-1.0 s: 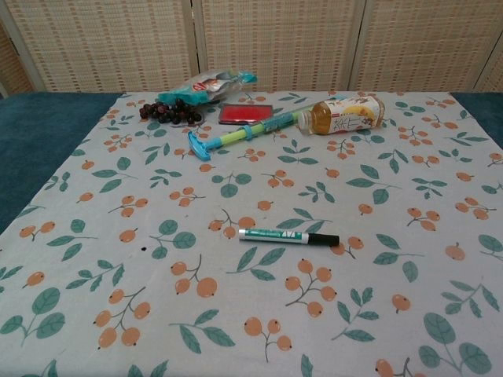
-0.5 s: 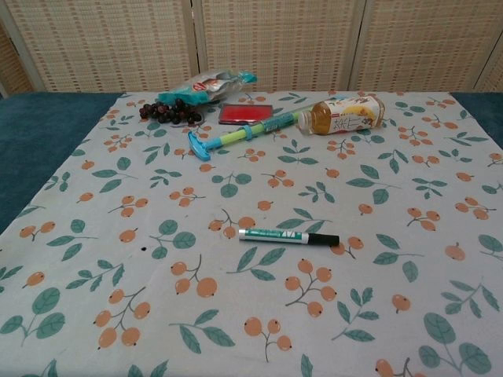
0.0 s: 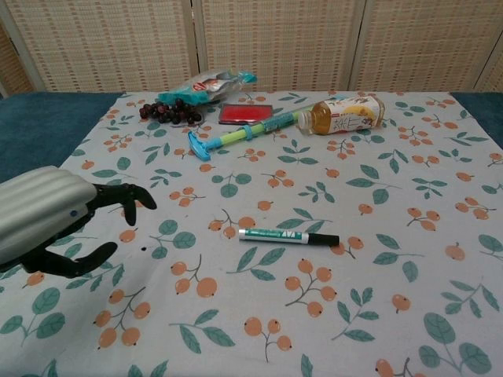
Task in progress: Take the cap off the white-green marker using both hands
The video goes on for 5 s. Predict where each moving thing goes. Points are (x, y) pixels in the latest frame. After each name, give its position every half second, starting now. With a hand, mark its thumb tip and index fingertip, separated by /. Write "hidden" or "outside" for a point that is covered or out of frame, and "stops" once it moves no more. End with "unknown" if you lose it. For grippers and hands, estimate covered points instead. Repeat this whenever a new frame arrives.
white-green marker: (277, 236) (277, 236) (277, 236) (277, 236) (275, 241) (272, 224) (255, 207) (241, 199) (240, 203) (243, 206) (237, 200)
black marker cap: (323, 240) (323, 240) (323, 240) (323, 240) (321, 249) (321, 229) (308, 210) (296, 203) (295, 207) (298, 213) (299, 207)
left robot hand: (114, 246)/(131, 223) (212, 243)/(221, 221) (231, 242)/(244, 223) (251, 245)/(266, 229) (252, 246)/(265, 231) (246, 231)/(259, 216) (229, 216)/(242, 199) (214, 207)/(227, 191) (212, 210)/(226, 195) (214, 212)/(228, 196) (208, 206)/(222, 190)
right robot hand: outside outside outside outside outside (477, 236)/(443, 148) (385, 230)/(359, 168) (304, 224)/(289, 189) (294, 219)/(286, 196) (292, 221)/(288, 203) (295, 214)/(291, 199)

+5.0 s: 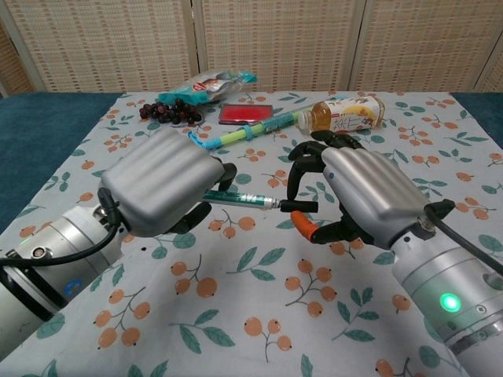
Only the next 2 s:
white-green marker: (237, 200) (197, 205) (160, 218) (160, 227) (163, 236)
black marker cap: (299, 207) (331, 212) (322, 226) (308, 217) (308, 215)
left robot hand: (208, 206)/(222, 190) (167, 212)/(181, 197) (131, 229)/(146, 213) (125, 231)/(143, 206) (119, 228)/(139, 189)
right robot hand: (295, 214)/(291, 199) (327, 221)/(322, 205) (326, 240)/(319, 213) (335, 236)/(324, 178) (354, 230)/(336, 156)

